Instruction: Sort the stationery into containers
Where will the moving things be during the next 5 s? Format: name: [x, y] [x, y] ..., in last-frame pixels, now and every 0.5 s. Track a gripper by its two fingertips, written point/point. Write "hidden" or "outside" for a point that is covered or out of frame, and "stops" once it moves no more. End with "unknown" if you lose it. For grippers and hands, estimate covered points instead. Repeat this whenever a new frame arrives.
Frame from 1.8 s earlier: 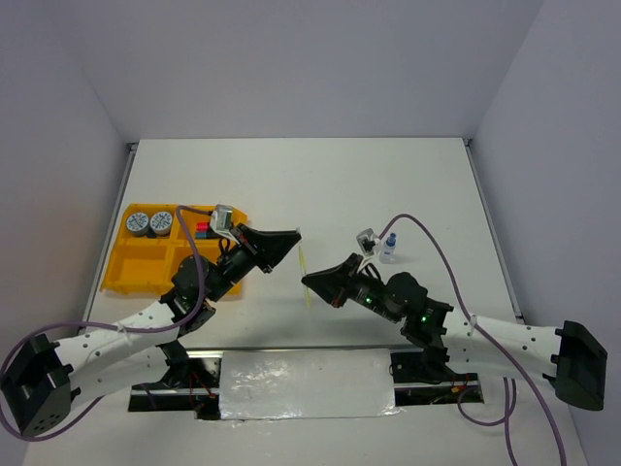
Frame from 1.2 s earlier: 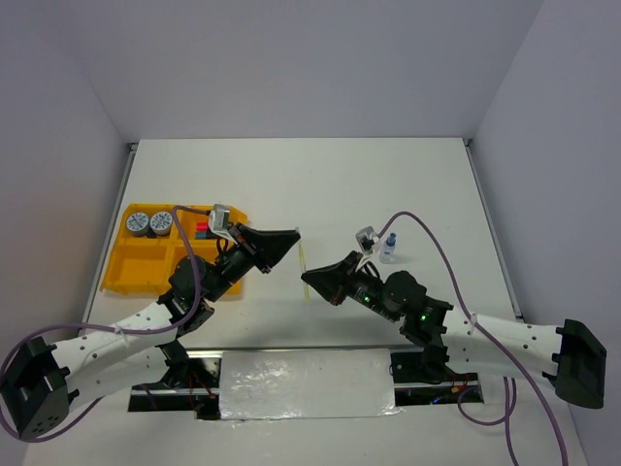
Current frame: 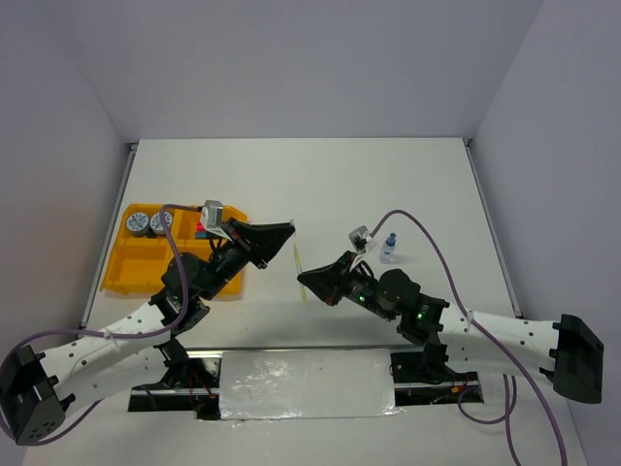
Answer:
thin yellow highlighter pen: [300, 273] [300, 269] [299, 266] [299, 262] [297, 256] [293, 252] [292, 253] [291, 253] [289, 251] [287, 247] [281, 238]
robot's left gripper: [292, 226]/[292, 226] [292, 227]/[292, 227] [292, 229]/[292, 229] [291, 231]/[291, 231] [291, 226]/[293, 227] [294, 231]/[300, 237] [299, 244]/[299, 244] [291, 220]/[303, 240] [286, 207]/[300, 220] [296, 218]/[298, 220] [292, 224]/[294, 226]
robot's right gripper: [299, 275]/[300, 274] [299, 271]/[300, 270] [299, 269]/[300, 267] [297, 260]/[299, 259] [294, 254]/[295, 253] [292, 248]/[293, 247] [284, 258]/[287, 252] [282, 258]/[284, 255] [280, 256]/[282, 253] stops

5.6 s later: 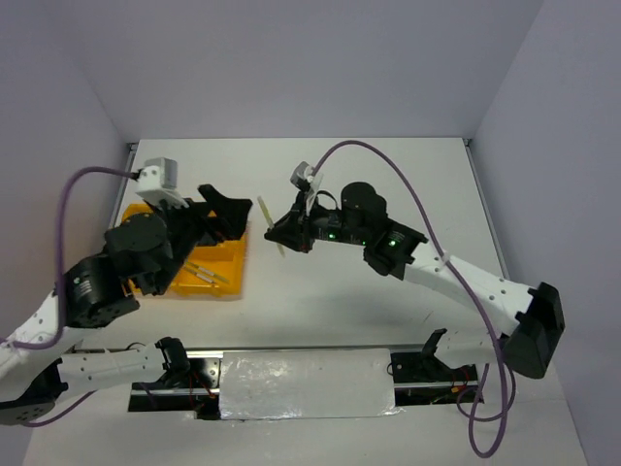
thin yellow highlighter pen: [271, 226] [211, 243] [202, 272] [204, 275] hidden [204, 275] stops
clear pen cap: [262, 204] hidden hidden hidden hidden hidden [191, 268] hidden hidden [191, 268] [191, 268]
small clear bottle with blue cap: hidden hidden [388, 249] [388, 249] [388, 249] [388, 249] hidden hidden hidden [139, 253] [139, 267]
robot's left gripper: [214, 203]/[250, 200] [169, 219]/[209, 216] [162, 229]/[201, 226] [185, 225]/[225, 225] [336, 233]/[366, 249] [382, 228]/[409, 246] [385, 236]/[401, 246] [374, 235]/[381, 240] [211, 182]/[221, 177] [114, 239]/[121, 231] [118, 257]/[124, 249]
robot's right gripper: [265, 234]/[267, 231] [202, 247]/[204, 245] [191, 266]/[200, 252] [236, 255]/[253, 233] [407, 239]/[437, 237] [432, 267]/[461, 264] [432, 272]/[460, 267] [434, 273]/[462, 267] [416, 271]/[445, 261] [385, 267]/[414, 254] [375, 269]/[403, 254]

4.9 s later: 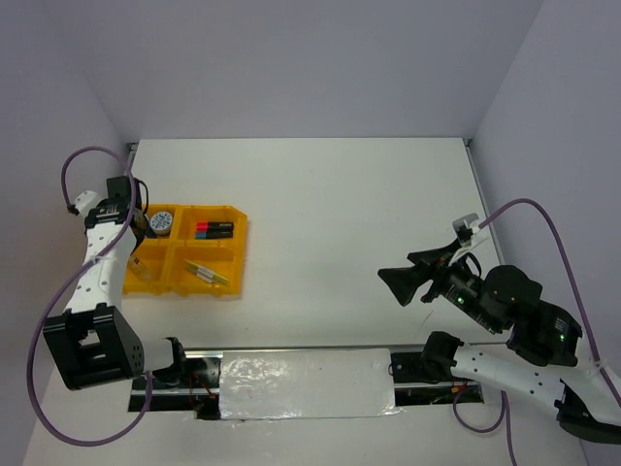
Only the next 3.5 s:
robot's left gripper: [117, 256]/[123, 249] [125, 263]/[131, 255] [125, 275]/[140, 254] [107, 228]/[133, 200] [121, 249]/[159, 235] [112, 276]/[151, 262] stops
robot's right gripper: [378, 269]/[406, 254] [366, 269]/[394, 254] [360, 271]/[386, 254] [364, 263]/[392, 246] [410, 232]/[450, 225] [443, 252]/[478, 248] [438, 257]/[472, 254] [439, 256]/[474, 254]

